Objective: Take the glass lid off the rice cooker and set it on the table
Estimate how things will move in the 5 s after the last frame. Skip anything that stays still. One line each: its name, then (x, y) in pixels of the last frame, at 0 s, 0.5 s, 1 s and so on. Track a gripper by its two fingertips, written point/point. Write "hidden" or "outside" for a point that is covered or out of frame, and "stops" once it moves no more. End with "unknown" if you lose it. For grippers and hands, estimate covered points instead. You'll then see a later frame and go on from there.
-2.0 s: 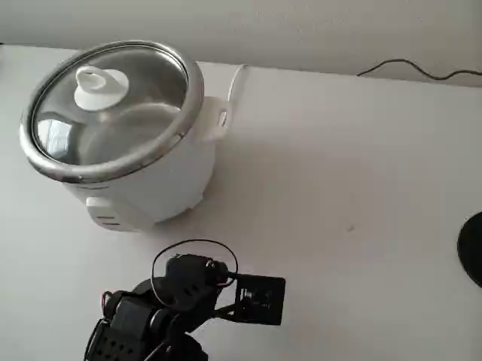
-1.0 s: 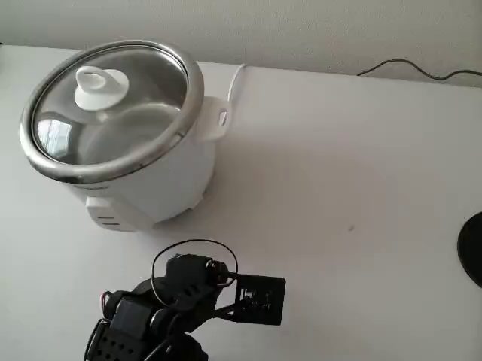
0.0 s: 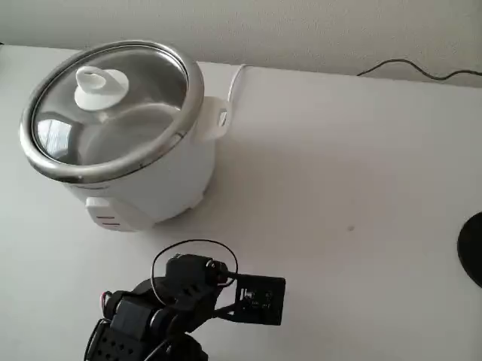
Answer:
gripper: (230, 270)/(230, 270) (230, 270)/(230, 270) (230, 270)/(230, 270) (230, 270)/(230, 270) (230, 270)/(230, 270) (205, 267)/(205, 267) (200, 209)/(191, 179) (112, 95)/(94, 47) (62, 69)/(35, 15) (92, 67)/(71, 17) (120, 59)/(106, 9)

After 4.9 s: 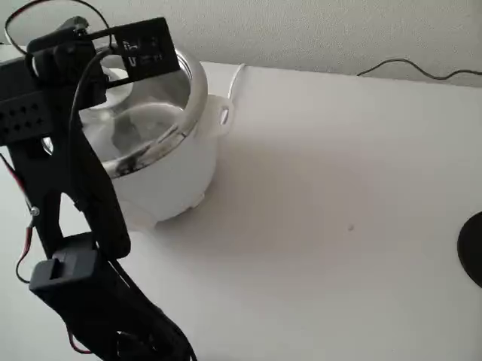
glass lid with white knob: (114, 102) (117, 100) (120, 97) (153, 97) (232, 100) (279, 146) (275, 237) (271, 245) (285, 231) (290, 227) (290, 228)
gripper: (120, 61)/(104, 9) (128, 58)/(123, 37) (125, 53)/(125, 53) outside outside (281, 59)/(281, 59) (276, 193)/(276, 193) (268, 204)/(268, 204) (283, 193)/(285, 171) (280, 208)/(284, 168) (228, 244)/(228, 243)

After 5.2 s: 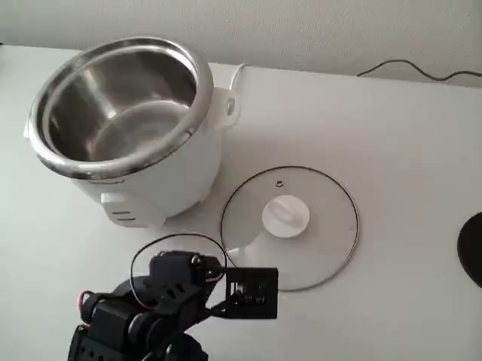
gripper: (221, 263)/(221, 263) (224, 280)/(224, 280) stops

